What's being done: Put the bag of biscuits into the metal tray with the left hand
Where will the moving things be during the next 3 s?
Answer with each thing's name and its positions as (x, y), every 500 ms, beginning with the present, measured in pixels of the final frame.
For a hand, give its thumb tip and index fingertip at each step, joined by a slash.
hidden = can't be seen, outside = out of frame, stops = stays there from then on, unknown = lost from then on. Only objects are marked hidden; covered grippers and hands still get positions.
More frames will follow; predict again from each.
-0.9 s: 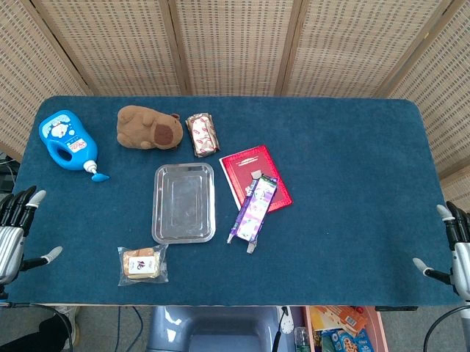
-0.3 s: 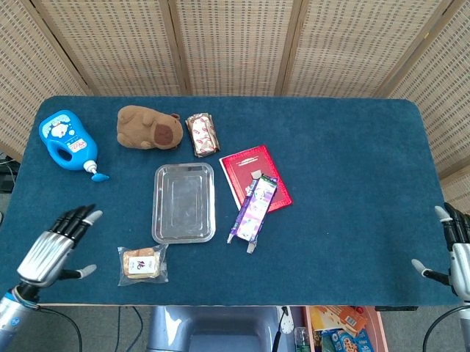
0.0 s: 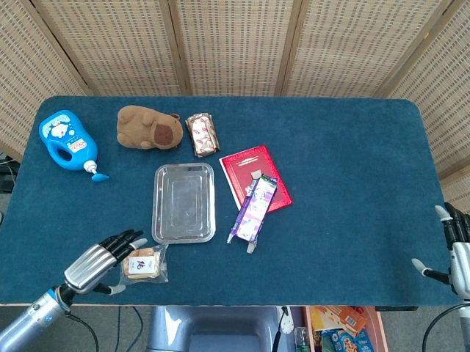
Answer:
clear bag of biscuits: (143, 265) (143, 265) (135, 259) (164, 223) (183, 202) stops
left robot hand: (124, 287)/(146, 240) (134, 287)/(159, 247) (129, 275)/(143, 243) (158, 238)/(169, 206) (170, 212)/(180, 172) (126, 217)/(127, 164) (71, 235)/(59, 180)
right robot hand: (413, 260)/(436, 207) (414, 259)/(438, 206) (416, 259)/(440, 205) (417, 257)/(442, 204) stops

